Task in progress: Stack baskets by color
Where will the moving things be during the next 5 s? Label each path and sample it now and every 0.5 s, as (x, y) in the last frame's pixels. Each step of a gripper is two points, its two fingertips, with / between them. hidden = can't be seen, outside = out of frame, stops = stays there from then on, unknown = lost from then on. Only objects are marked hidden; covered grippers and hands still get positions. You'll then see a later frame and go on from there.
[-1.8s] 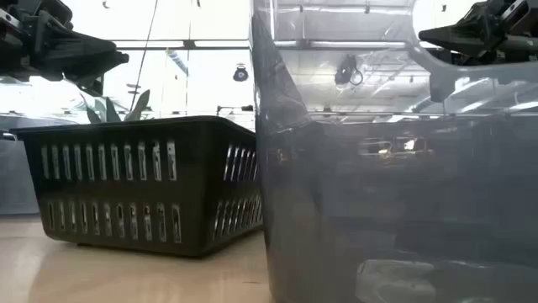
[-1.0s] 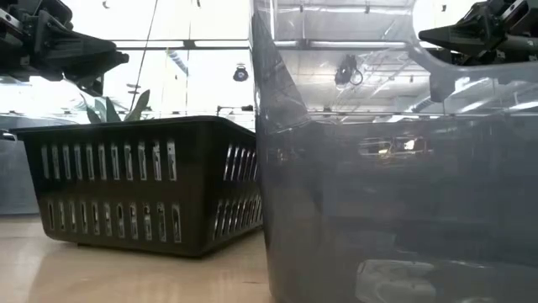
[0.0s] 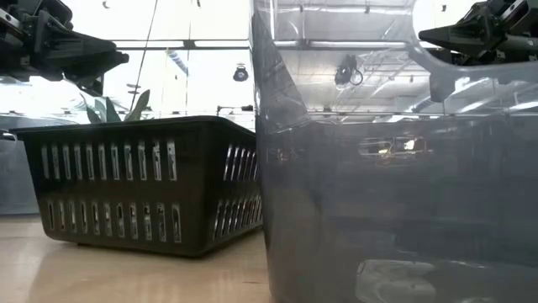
robot's right gripper: (417, 39)/(406, 54) (417, 39)/(406, 54) (415, 19)/(407, 34) (399, 74)/(396, 84) (375, 106)/(378, 114) (356, 98)/(360, 104) (361, 108)/(367, 115) (350, 132)/(358, 136) (360, 133)/(368, 135) (362, 152)/(371, 153) (369, 154)/(375, 155)

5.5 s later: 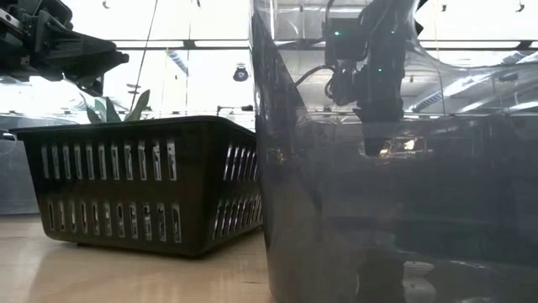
clear plastic basket: (387, 175) (389, 175) (393, 173) (369, 141) (324, 97) (299, 92) (285, 96) (292, 100) (300, 109) (309, 119) (309, 131)
robot's right gripper: (369, 155)/(374, 156) (391, 171)/(391, 171) (394, 166)/(394, 166) (379, 129)/(379, 129) (331, 81)/(331, 81) (292, 86)/(292, 86) (290, 100)/(290, 100) (294, 101)/(294, 101) (309, 105)/(309, 105) (320, 108)/(320, 109) (321, 95)/(322, 102)

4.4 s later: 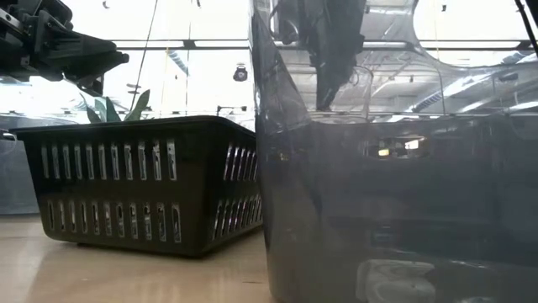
clear plastic basket: (309, 116) (309, 129) (308, 141) (308, 149) stops
robot's right gripper: (320, 108)/(320, 109) (322, 106)/(323, 110) (294, 79)/(295, 85) (276, 76)/(277, 81) (268, 68)/(269, 73) (266, 61)/(267, 67) (237, 57)/(240, 63) (250, 61)/(253, 68) (299, 48)/(300, 55) (335, 56)/(334, 66) (378, 79)/(376, 92)

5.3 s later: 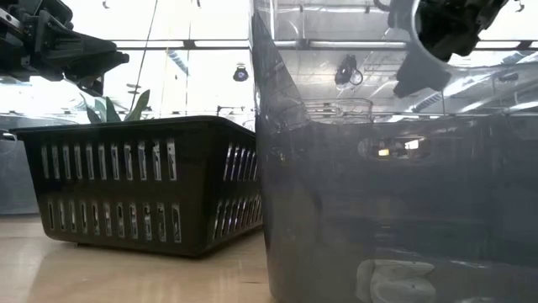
robot's left gripper: (125, 56)/(115, 46) (125, 56)/(115, 46) (125, 54)/(115, 41) (125, 47)/(116, 31) (148, 78)/(146, 67) (181, 104)/(183, 96) (189, 127)/(195, 122) (186, 128)/(186, 126) (183, 146)/(180, 149) (173, 167)/(168, 171) (169, 169)/(169, 169)
robot's right gripper: (397, 81)/(394, 96) (395, 83)/(391, 100) (372, 37)/(369, 56) (365, 31)/(363, 48) (380, 31)/(376, 49) (379, 31)/(374, 44) (388, 29)/(380, 40) (403, 31)/(389, 41) (406, 36)/(392, 46) stops

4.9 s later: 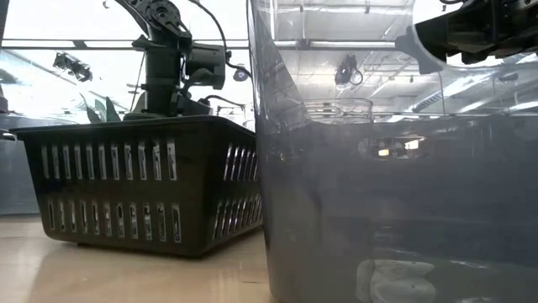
clear plastic basket: (308, 149) (308, 149) (308, 149) (308, 149) (306, 148) (298, 148) stops
clear plastic basket: hidden (229, 146) (281, 75) (326, 51) (311, 67) (297, 85) (293, 109) (293, 125) stops
robot's left gripper: (170, 170)/(169, 171) (194, 123)/(194, 123) (262, 35)/(262, 35) (301, 37)/(301, 37) (294, 63)/(294, 63) (268, 80)/(268, 79) (269, 84)/(269, 77) (242, 45)/(238, 35) (190, 73)/(184, 65) (86, 59)/(79, 48) (24, 73)/(7, 63)
robot's right gripper: (408, 33)/(393, 43) (397, 42)/(386, 51) (409, 43)/(398, 52) (425, 47)/(414, 57) (427, 53)/(416, 63) (427, 51)/(416, 62) (428, 50)/(416, 62) (429, 52)/(417, 64) (423, 53)/(412, 65) (422, 57)/(411, 68) (428, 54)/(414, 64)

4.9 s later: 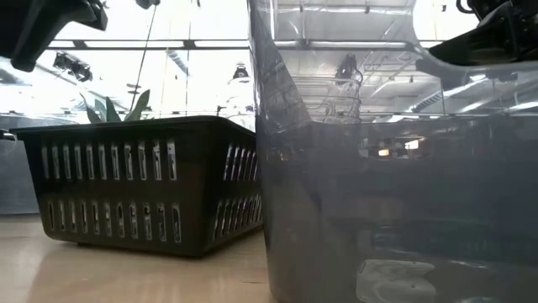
gray translucent basket: (29, 165) (29, 165) (29, 165) (28, 163) (36, 124) (98, 61) (134, 62) (151, 75) (138, 76) (152, 97) (148, 105)
robot's left gripper: (18, 71)/(3, 62) (47, 84)/(33, 79) outside outside outside (95, 29)/(95, 29) (177, 61)/(178, 61) (154, 64)/(154, 63) (162, 64)/(162, 64) (158, 88)/(158, 88) (155, 86)/(155, 86)
robot's right gripper: (426, 55)/(413, 65) (439, 43)/(420, 55) (442, 34)/(422, 47) (441, 38)/(421, 51) (440, 38)/(421, 51) (440, 32)/(420, 46) (437, 39)/(418, 51) stops

